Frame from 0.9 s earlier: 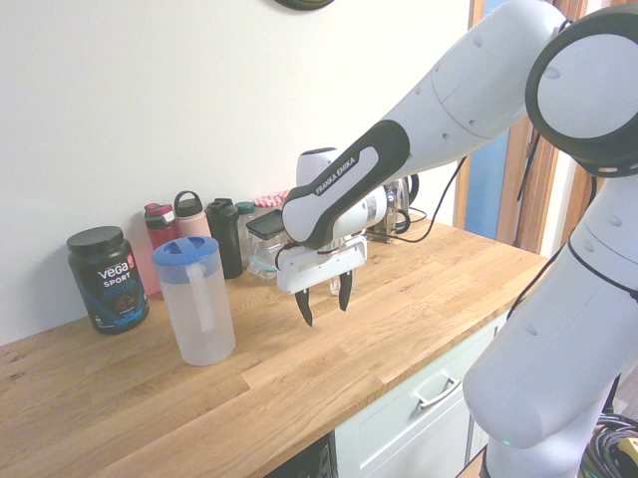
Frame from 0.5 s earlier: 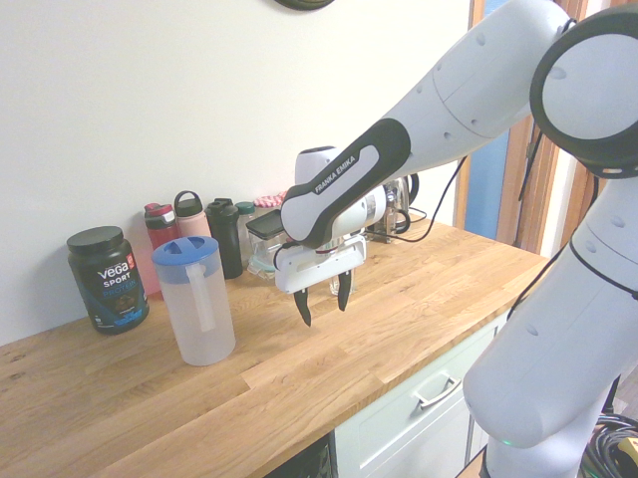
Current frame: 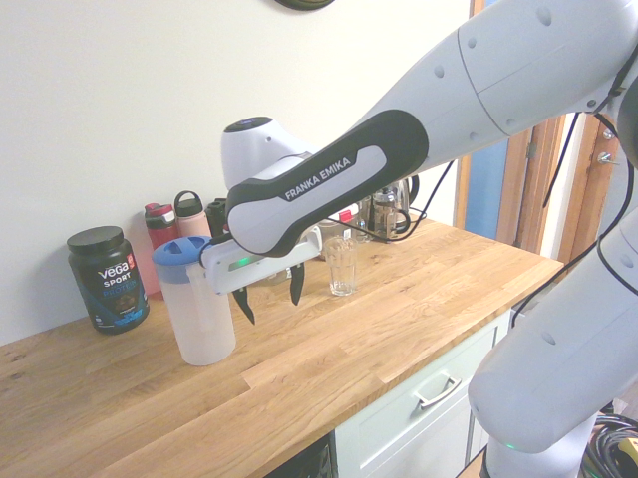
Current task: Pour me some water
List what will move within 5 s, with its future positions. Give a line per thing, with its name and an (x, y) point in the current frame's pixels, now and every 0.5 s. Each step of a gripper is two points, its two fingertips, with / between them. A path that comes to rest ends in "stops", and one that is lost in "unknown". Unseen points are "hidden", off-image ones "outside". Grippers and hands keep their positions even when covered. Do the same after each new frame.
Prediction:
translucent pitcher with blue lid: (196, 300) (196, 300) (196, 300) (196, 300) (196, 299) (195, 297) (198, 294) (274, 293) (362, 278) (427, 259) (423, 240)
robot gripper with black fingers: (254, 324)/(296, 305) (197, 310)/(245, 294) (175, 306)/(223, 290) (177, 303)/(219, 291) (187, 301)/(212, 293) (197, 297)/(213, 290) (205, 291)/(219, 282) (290, 275)/(303, 265) (382, 254)/(390, 246) (447, 235)/(452, 228) (438, 216)/(442, 210)

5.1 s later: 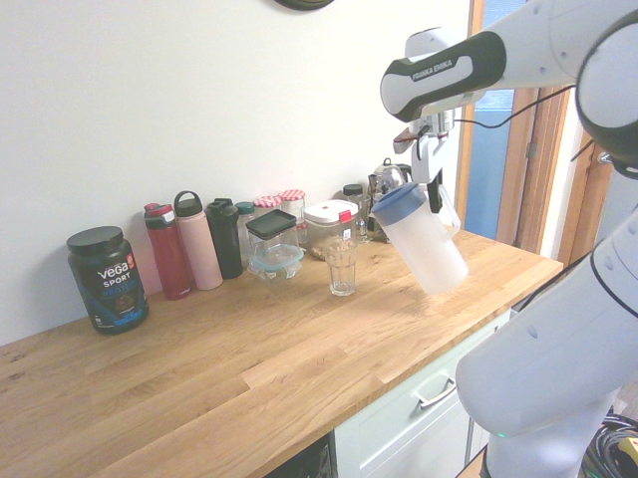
translucent pitcher with blue lid: (422, 237) (395, 232) (388, 230) (389, 228) (391, 224) (392, 219) (380, 221) (371, 222) (310, 243) (250, 264) (207, 284)
robot gripper with black fingers: (436, 213)/(440, 207) (401, 207)/(405, 202) (387, 206)/(391, 201) (388, 205)/(392, 200) (390, 200)/(394, 195) (390, 194)/(394, 189) (387, 195)/(391, 190) (390, 197)/(394, 191) (328, 226)/(336, 219) (267, 255)/(278, 247) (223, 281)/(236, 272)

